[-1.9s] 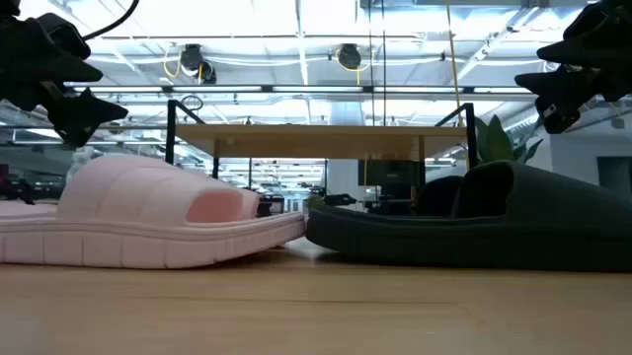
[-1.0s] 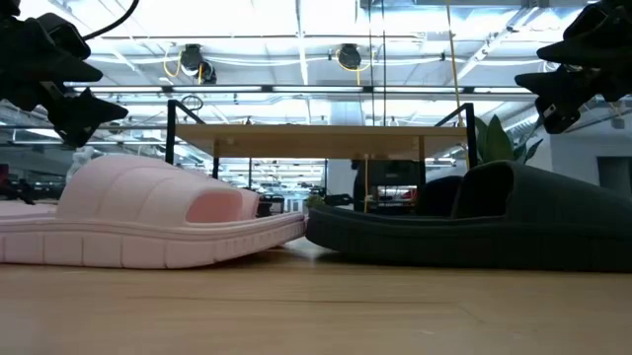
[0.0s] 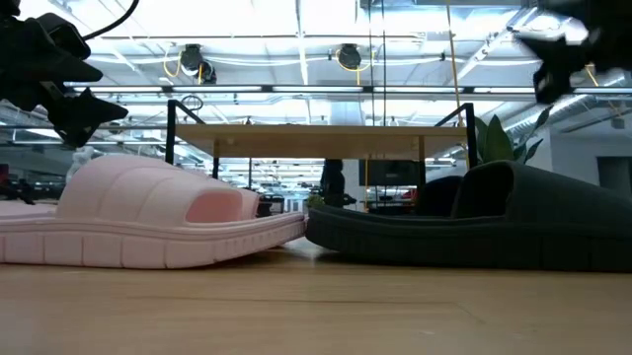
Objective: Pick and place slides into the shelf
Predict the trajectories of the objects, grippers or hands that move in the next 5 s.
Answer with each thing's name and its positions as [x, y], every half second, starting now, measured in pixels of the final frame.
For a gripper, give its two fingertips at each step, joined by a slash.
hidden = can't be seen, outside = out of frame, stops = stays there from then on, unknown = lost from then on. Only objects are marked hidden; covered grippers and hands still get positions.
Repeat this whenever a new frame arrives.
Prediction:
black slide sandal: [444, 211] [444, 211] [444, 211] [444, 211] [444, 211] [444, 211] [444, 211] [444, 211] [444, 210] [443, 209] [429, 192]
robot's left gripper: [125, 115]/[100, 81] [140, 104]/[124, 71] outside outside [357, 2]/[349, 15] [449, 24]/[442, 58] [461, 109]/[454, 136] [459, 142]/[449, 170] [463, 170]/[453, 196] [463, 177]/[455, 197] [448, 158]/[448, 159]
robot's right gripper: [536, 5]/[515, 32] outside outside outside outside outside outside outside outside stops

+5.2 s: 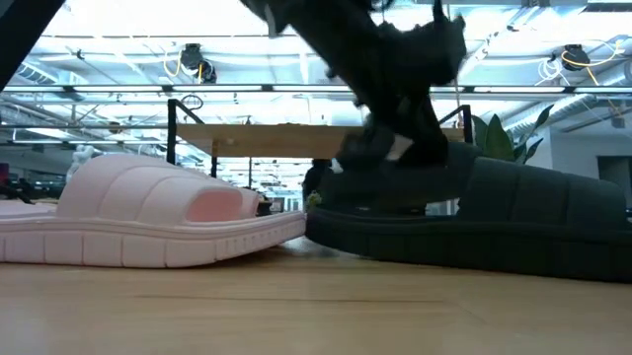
black slide sandal: [420, 180] [392, 29] [277, 6] [262, 25] [250, 53] [238, 80] [232, 98] [235, 104] [230, 111] [224, 112] [218, 112]
robot's left gripper: [439, 133]/[439, 133] outside outside outside [272, 38]/[272, 38] [246, 78]/[246, 78] [242, 89]/[242, 89] [247, 91]/[247, 91] [247, 109]/[247, 109] [242, 108]/[242, 108] [235, 107]/[235, 107]

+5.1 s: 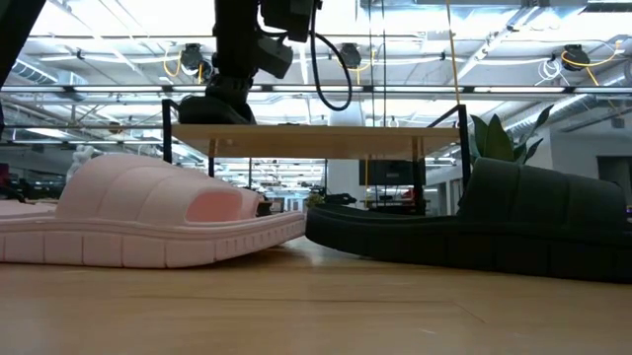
robot's left gripper: [235, 110]/[235, 110] [234, 112]/[234, 115] [235, 109]/[233, 118] [242, 92]/[239, 105] [265, 48]/[254, 50] outside [379, 33]/outside [417, 88]/[455, 17] [425, 101]/[460, 62] [366, 113]/[384, 107] [237, 32]/[247, 21]

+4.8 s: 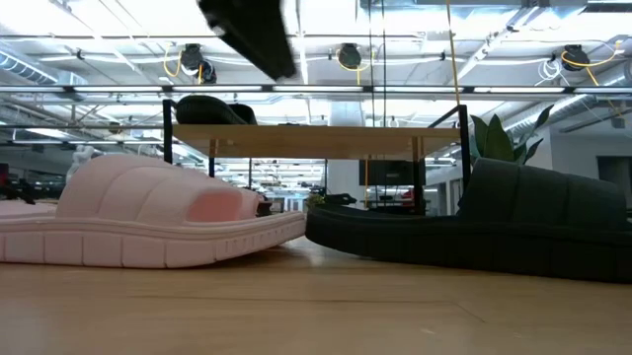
black slide sandal: [489, 226] [489, 226] [489, 226] [489, 226] [489, 226] [489, 226] [489, 226] [489, 226] [504, 136] hidden hidden
robot's left gripper: [276, 76]/[286, 73] outside outside [364, 27]/outside [432, 116]/[480, 51] [444, 129]/[495, 64] [459, 172]/[514, 116] [503, 211]/[563, 153] [546, 71]/[548, 69] outside outside

